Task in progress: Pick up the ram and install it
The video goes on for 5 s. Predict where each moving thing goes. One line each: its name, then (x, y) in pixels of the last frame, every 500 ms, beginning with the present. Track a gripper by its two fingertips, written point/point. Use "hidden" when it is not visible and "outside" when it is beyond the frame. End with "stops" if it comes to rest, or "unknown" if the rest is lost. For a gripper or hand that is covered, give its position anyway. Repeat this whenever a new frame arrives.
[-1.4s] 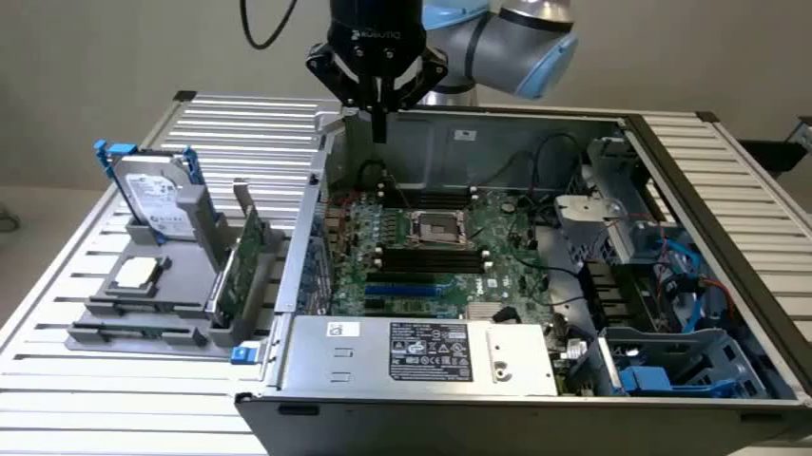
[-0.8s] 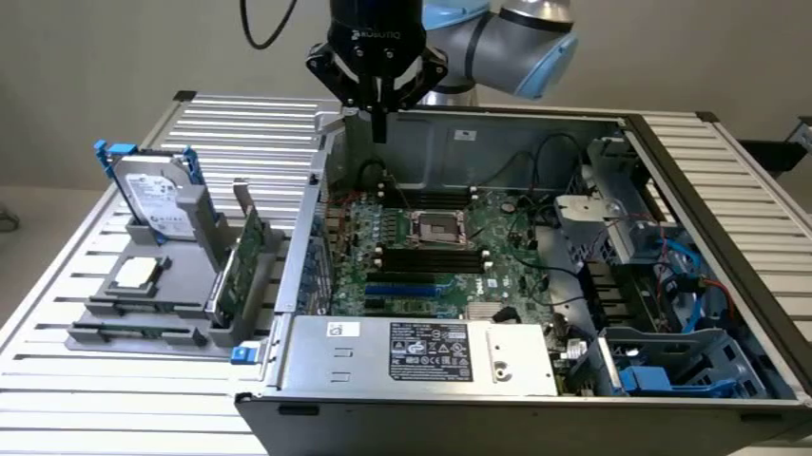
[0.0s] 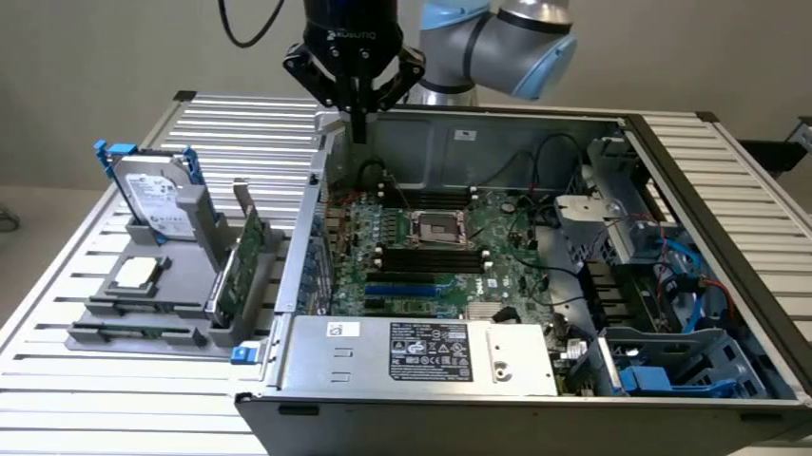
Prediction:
gripper: (362, 137)/(362, 137) (340, 138)/(340, 138) (319, 140)/(318, 140) (297, 141)/(296, 141) (275, 143)/(274, 143) (252, 146)/(252, 146) (230, 149)/(230, 149) (208, 152)/(208, 152) (189, 158)/(189, 158) (173, 164)/(172, 164) (162, 171)/(161, 171)

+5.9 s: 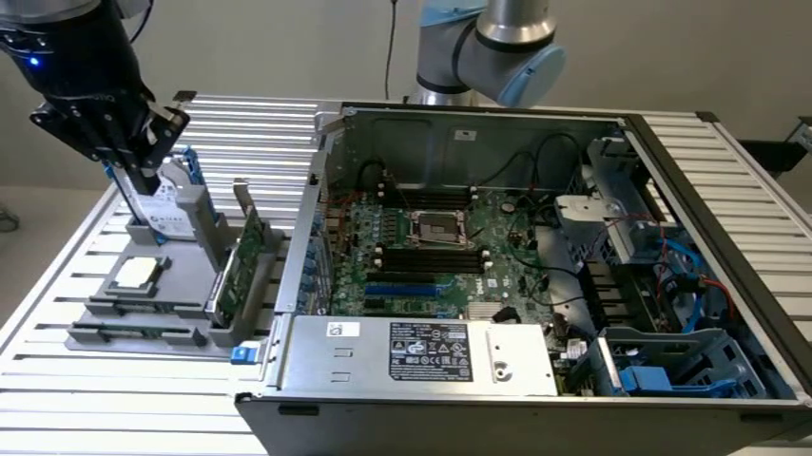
gripper: (150, 188)/(150, 188) (145, 198)/(144, 198) (140, 207)/(139, 207) (135, 214)/(135, 214) (131, 219)/(131, 219) (126, 222)/(126, 222) (120, 224)/(119, 224) stops

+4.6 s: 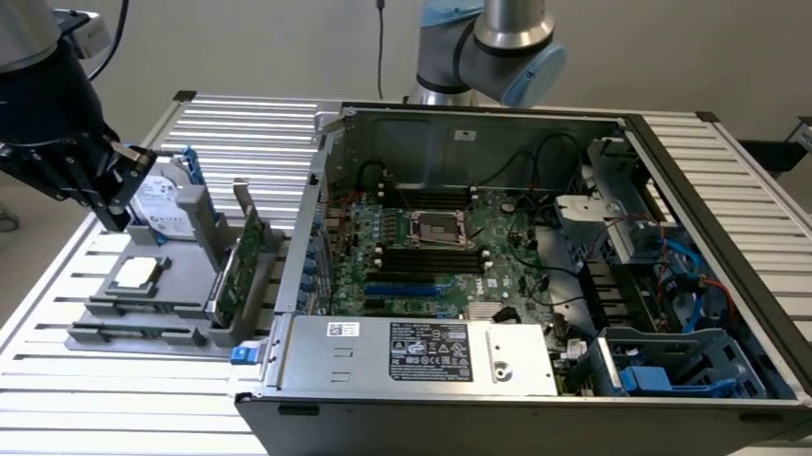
gripper: (120, 224)/(119, 224) (118, 224)/(117, 224) (117, 225)/(116, 225) (116, 226)/(116, 226) (116, 227)/(115, 227) (116, 230)/(116, 230) (117, 232)/(116, 233) (118, 235)/(117, 235) (118, 238)/(118, 238) stops

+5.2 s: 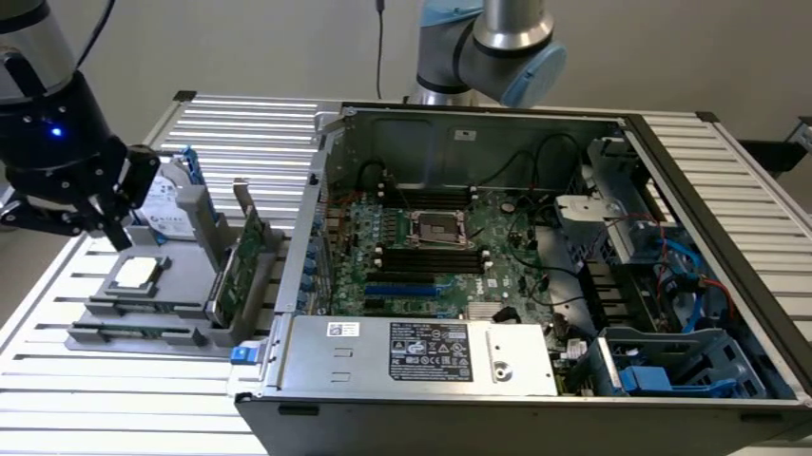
gripper: (120, 244)/(120, 245) (121, 246)/(120, 247) (121, 248)/(121, 248) (122, 249)/(121, 250) (122, 251)/(121, 251) (122, 251)/(122, 252) (122, 252)/(122, 253) (122, 253)/(122, 253) (122, 253)/(121, 254) (126, 250)/(117, 262) (123, 259)/(113, 275)

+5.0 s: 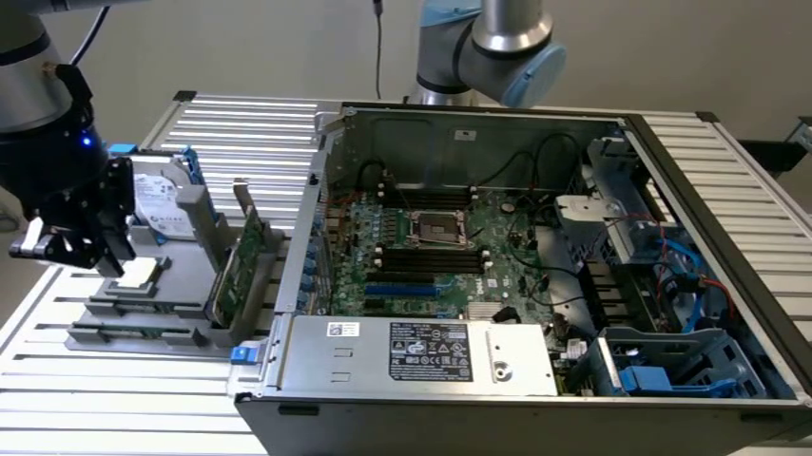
gripper: (123, 259)/(113, 275) (121, 274)/(110, 290) (119, 286)/(109, 303) (118, 293)/(108, 310) (120, 298)/(110, 315) (123, 303)/(115, 319) (126, 307)/(119, 324) (130, 312)/(123, 329) (133, 316)/(127, 333) (136, 320)/(130, 336) (138, 321)/(132, 337)

